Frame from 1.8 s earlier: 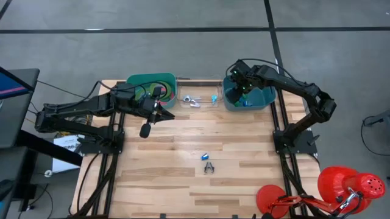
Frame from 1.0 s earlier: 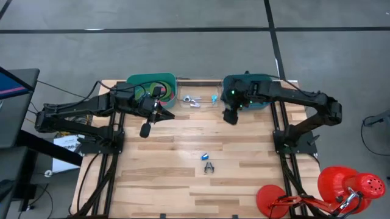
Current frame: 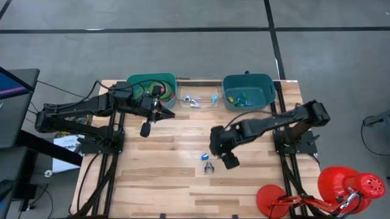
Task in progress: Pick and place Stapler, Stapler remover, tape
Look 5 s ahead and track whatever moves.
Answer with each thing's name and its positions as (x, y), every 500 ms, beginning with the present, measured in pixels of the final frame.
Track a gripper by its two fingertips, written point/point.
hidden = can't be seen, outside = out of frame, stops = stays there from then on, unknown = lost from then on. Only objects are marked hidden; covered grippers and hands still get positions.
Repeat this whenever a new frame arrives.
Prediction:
robot's right gripper: (218, 158)/(214, 148) (223, 173)/(217, 165) (216, 174)/(210, 164) (208, 163)/(204, 153) (206, 159)/(202, 150) (204, 161)/(201, 152) (205, 161)/(201, 153) (206, 162)/(202, 153) (205, 160)/(203, 155) (204, 159)/(203, 156) (204, 151)/(202, 147)

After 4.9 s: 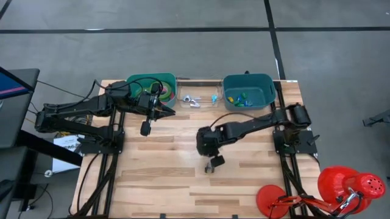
small blue stapler: hidden hidden (214, 110) (221, 101) hidden hidden hidden hidden hidden hidden (254, 102)
robot's right gripper: (204, 154)/(203, 150) (203, 139)/(202, 135) (210, 121)/(210, 117) (221, 104)/(222, 101) (231, 94)/(234, 91) (235, 99)/(237, 96) (242, 100)/(245, 98) (246, 98)/(249, 96) (247, 99)/(249, 97) (246, 101)/(249, 99) (244, 102)/(250, 97)

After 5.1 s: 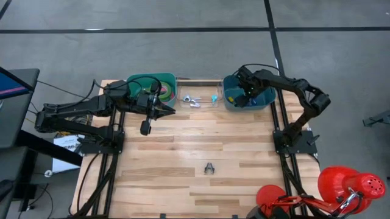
robot's right gripper: (244, 101)/(250, 96) (240, 96)/(246, 91) (232, 106)/(236, 99) (220, 123)/(222, 114) (218, 147)/(216, 138) (216, 166)/(214, 157) (212, 169)/(212, 160) (214, 171)/(217, 162) (213, 174)/(218, 167) (210, 172)/(215, 165) (211, 173)/(215, 168)

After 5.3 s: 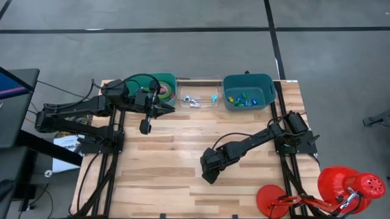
black staple remover: hidden hidden hidden hidden hidden (204, 164) (200, 147) (199, 123) (200, 104) (201, 86) (203, 86)
robot's right gripper: (212, 172)/(214, 169) (212, 173)/(215, 170) (213, 174)/(215, 171) (214, 172)/(214, 172) (214, 172)/(214, 172) (208, 164)/(208, 164) (205, 145)/(205, 145) (204, 121)/(204, 121) (205, 107)/(205, 107) (206, 86)/(206, 86) (205, 86)/(205, 86)

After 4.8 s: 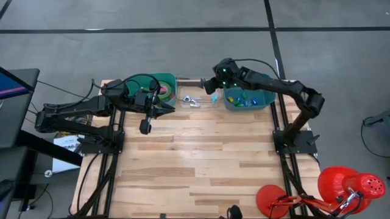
black staple remover: (203, 83) (203, 92) (199, 97) stops
robot's right gripper: (207, 82)/(207, 82) (205, 87)/(206, 86) (197, 95)/(201, 89) (190, 107)/(191, 102) (201, 129)/(201, 129) (222, 134)/(222, 134) (233, 135)/(233, 135) (237, 135)/(237, 134) (240, 133)/(240, 133) (242, 131)/(242, 131) (245, 129)/(245, 129)

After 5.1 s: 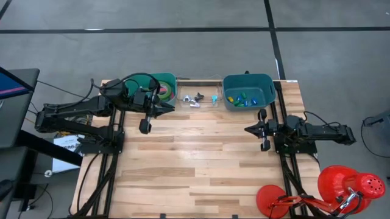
robot's left gripper: (175, 109)/(174, 110) (174, 109)/(174, 110) (174, 108)/(174, 110) (174, 108)/(174, 109) (173, 112)/(173, 113) (157, 121)/(157, 121) (135, 117)/(135, 118) (136, 119)/(136, 120) (141, 120)/(141, 121) (148, 124)/(148, 125) (152, 128)/(152, 129)

